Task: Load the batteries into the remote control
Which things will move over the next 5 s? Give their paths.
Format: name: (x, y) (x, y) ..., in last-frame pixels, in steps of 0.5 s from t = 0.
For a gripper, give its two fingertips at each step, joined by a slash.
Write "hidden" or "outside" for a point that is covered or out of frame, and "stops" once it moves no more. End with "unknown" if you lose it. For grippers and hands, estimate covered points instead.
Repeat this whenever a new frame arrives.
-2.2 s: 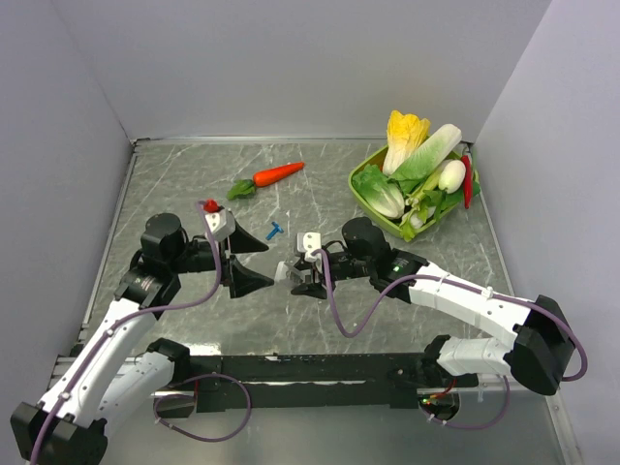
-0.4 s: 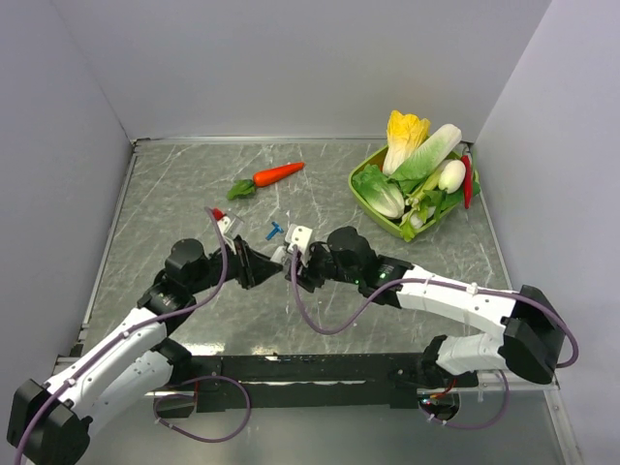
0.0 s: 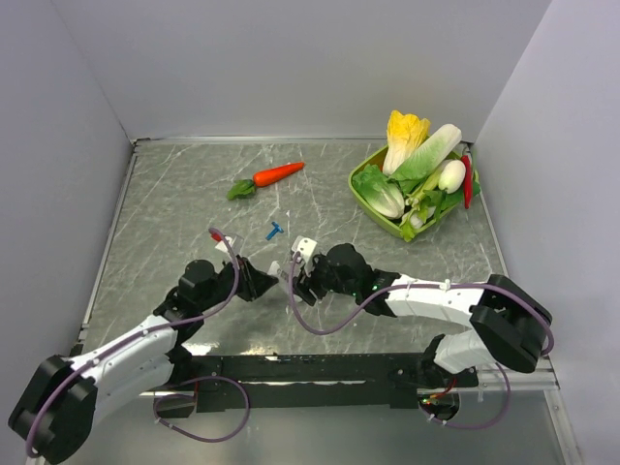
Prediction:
robot's right gripper: (290, 289)/(300, 269) (291, 268)/(317, 254) (284, 258)/(312, 257) (284, 263)/(310, 264) (283, 266)/(309, 267) (281, 266)/(308, 267) (281, 269)/(310, 268) (292, 274)/(320, 274) (307, 279)/(334, 277) (284, 270)/(310, 267) (286, 265)/(312, 265)

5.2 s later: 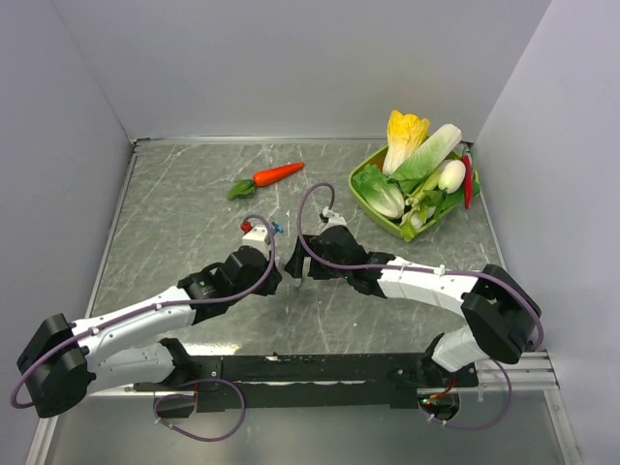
robot's right gripper: (287, 266)/(312, 267) (285, 265)/(310, 266) (283, 265)/(308, 266) (283, 265)/(307, 266) (281, 264)/(306, 265) (280, 264)/(308, 262) (326, 284)/(353, 280) (301, 264)/(326, 261) (280, 263)/(301, 260) (278, 265)/(298, 263) (282, 260)/(302, 263)

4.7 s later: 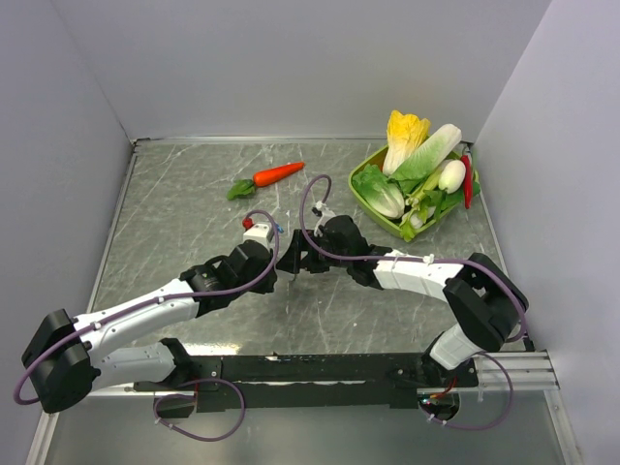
white remote control: (284, 268) (284, 268) (284, 268) (284, 268) (283, 267) (279, 269) (272, 276) (270, 278) (273, 280) (297, 294) (309, 301)
robot's left gripper: (270, 276)/(275, 277) (271, 277)/(276, 278) (271, 277)/(275, 278) (270, 277)/(275, 278) (270, 277)/(275, 278) (270, 282)/(273, 282) (273, 274)/(280, 275) (254, 273)/(283, 276) (267, 273)/(287, 281) (298, 292)/(317, 313) (251, 280)/(280, 276)
robot's right gripper: (277, 264)/(298, 264) (282, 260)/(303, 262) (281, 263)/(301, 264) (279, 265)/(299, 266) (276, 263)/(296, 263) (274, 272)/(297, 271) (286, 279)/(310, 277) (323, 269)/(350, 263) (346, 272)/(373, 268) (351, 279)/(379, 274) (324, 287)/(352, 276)

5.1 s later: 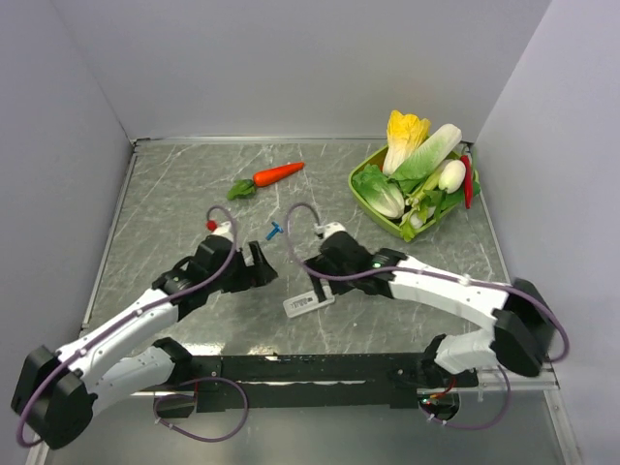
white remote control: (309, 301) (309, 301) (309, 301) (309, 301) (309, 301) (309, 301) (308, 302) (307, 302) (305, 304) (305, 288) (303, 273)
robot's left gripper: (246, 280)/(275, 273) (233, 288)/(258, 273) (232, 289)/(257, 274) (232, 288)/(257, 273) (232, 289)/(257, 274) (233, 289)/(259, 274) (236, 284)/(260, 270) (235, 279)/(259, 265) (236, 281)/(259, 267) (250, 277)/(271, 265) (278, 274)/(290, 269)
robot's right gripper: (316, 291)/(345, 277) (293, 301)/(320, 283) (293, 309)/(320, 291) (293, 305)/(320, 288) (291, 307)/(318, 290) (290, 305)/(316, 291) (304, 300)/(324, 277) (313, 317)/(320, 288) (310, 313)/(313, 295) (316, 304)/(322, 286) (305, 289)/(316, 273)

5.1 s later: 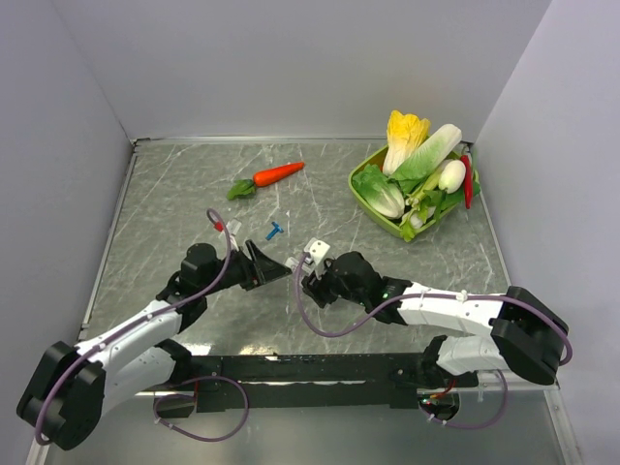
robot's right gripper: (304, 289)/(315, 273) (299, 289)/(309, 273) (298, 290)/(308, 275) (297, 291)/(306, 276) (300, 291)/(310, 263) (304, 293)/(306, 262) (296, 292)/(294, 263) (298, 294)/(296, 266) stops

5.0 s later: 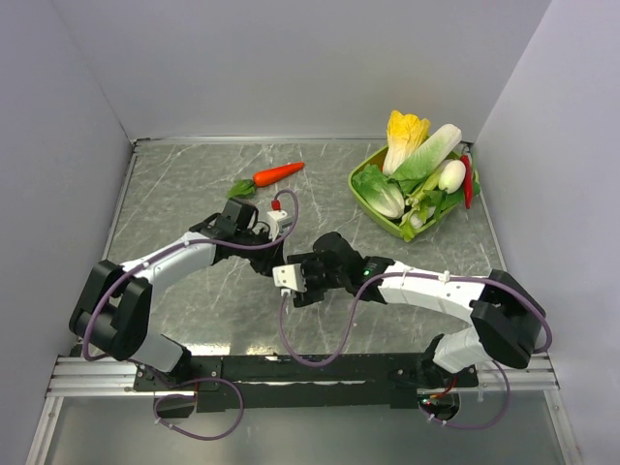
robot's right gripper: (296, 293)/(292, 269) (310, 320)/(304, 300) (313, 300)/(317, 275) (296, 255)/(327, 249) (286, 257)/(316, 259) (285, 261)/(313, 265) stops

